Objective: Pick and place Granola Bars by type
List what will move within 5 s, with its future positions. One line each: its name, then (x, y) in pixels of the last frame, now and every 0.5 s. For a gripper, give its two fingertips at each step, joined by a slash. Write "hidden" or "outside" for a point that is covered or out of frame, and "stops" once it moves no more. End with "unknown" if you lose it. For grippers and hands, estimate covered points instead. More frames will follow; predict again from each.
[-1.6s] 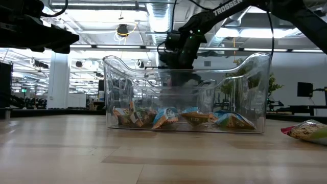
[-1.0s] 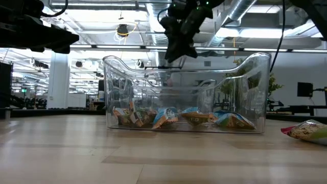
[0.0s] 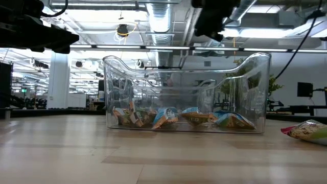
clear plastic bin with granola bars: (186, 96) (186, 96) (186, 96) (186, 96) (186, 96) (186, 96) (186, 96) (186, 96) (186, 96) (184, 96) (179, 96)
robot's right gripper: (194, 30)/(194, 36) (267, 23)/(265, 33) outside outside (302, 96)/(303, 100) (311, 109)/(314, 112) (299, 109)/(303, 112) (288, 103)/(293, 108) outside outside outside

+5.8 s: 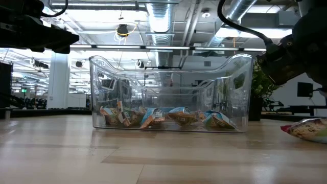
granola bar in pink and green wrapper: (315, 131) (302, 64) (282, 9) (242, 5) (215, 21) (189, 37) (168, 51) (168, 62) (170, 74) (172, 87) hidden
robot's right gripper: outside outside outside outside outside (175, 15)/(175, 16) (163, 48)/(164, 49) (161, 56)/(162, 57) (165, 76)/(166, 77) (166, 90)/(167, 91) (166, 90)/(168, 91)

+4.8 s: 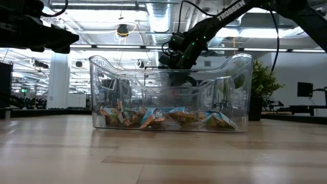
robot's right gripper: (167, 90)/(167, 91) (166, 90)/(169, 92) (164, 84)/(167, 87) (160, 56)/(162, 58) (181, 28)/(182, 33) (224, 12)/(221, 18) (273, 13)/(265, 21) (309, 13)/(296, 21) (310, 19)/(297, 26) (295, 42)/(285, 47) (291, 39)/(282, 44)

